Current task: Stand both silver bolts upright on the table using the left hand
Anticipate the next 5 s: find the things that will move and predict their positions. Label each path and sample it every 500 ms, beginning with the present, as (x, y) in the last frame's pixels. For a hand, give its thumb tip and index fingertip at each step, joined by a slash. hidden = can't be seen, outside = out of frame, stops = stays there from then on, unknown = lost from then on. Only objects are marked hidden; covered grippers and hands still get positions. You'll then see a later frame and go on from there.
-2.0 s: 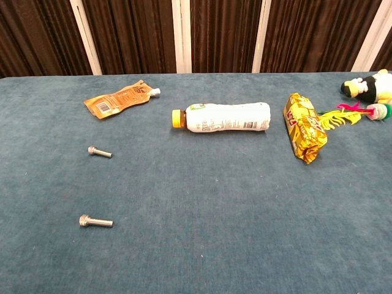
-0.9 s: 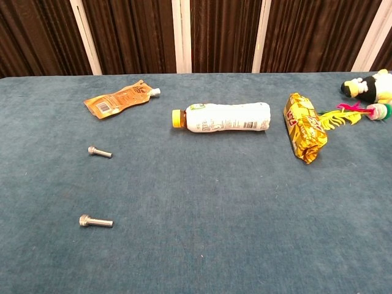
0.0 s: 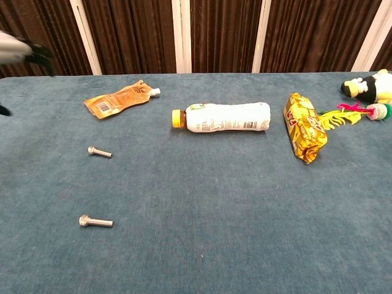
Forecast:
left robot hand: (10, 114)/(52, 75) (80, 138)/(102, 116) (104, 154)/(121, 134) (109, 158)/(119, 145) (110, 159)/(116, 149) (105, 160)/(111, 151) (106, 160)/(107, 153) (106, 160)/(110, 152) (106, 160)/(109, 153) (107, 159)/(108, 153) (108, 151)/(111, 145)

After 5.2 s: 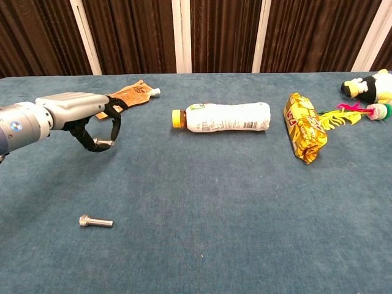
silver bolt: (104, 142) (109, 142) (110, 146) (106, 150) (98, 155) (96, 161) stops
left robot hand: (110, 146)/(113, 140) (115, 139)/(116, 134) (114, 142)/(115, 137) (110, 146)/(111, 141) (101, 149)/(102, 144) (92, 154)/(94, 147) (89, 148)/(94, 138) (88, 144)/(98, 130) (88, 167)/(101, 150) (90, 205)/(104, 186) (93, 220)/(106, 202)

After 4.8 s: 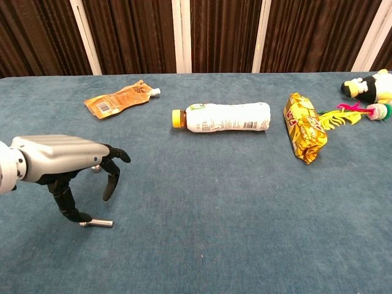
silver bolt: (96, 222) (96, 222) (96, 222) (96, 221) (97, 220) (99, 217) (103, 214) (118, 204) (137, 194) (150, 191) (146, 197)
left robot hand: (91, 219)/(105, 200) (95, 223)/(108, 204) (99, 227)/(109, 211) (103, 228)/(109, 215) (104, 227)/(109, 217) (105, 225)/(110, 218) (109, 222)/(113, 216) (124, 210)/(128, 203) (143, 198)/(146, 190) (154, 193)/(155, 184) (149, 199)/(151, 190)

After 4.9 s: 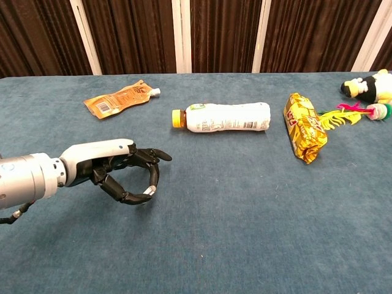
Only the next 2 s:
silver bolt: (147, 195) (143, 203) (142, 206) stops
left robot hand: (151, 197)/(153, 189) (141, 210)/(144, 193) (142, 199)/(151, 177) (126, 124)/(144, 91) outside

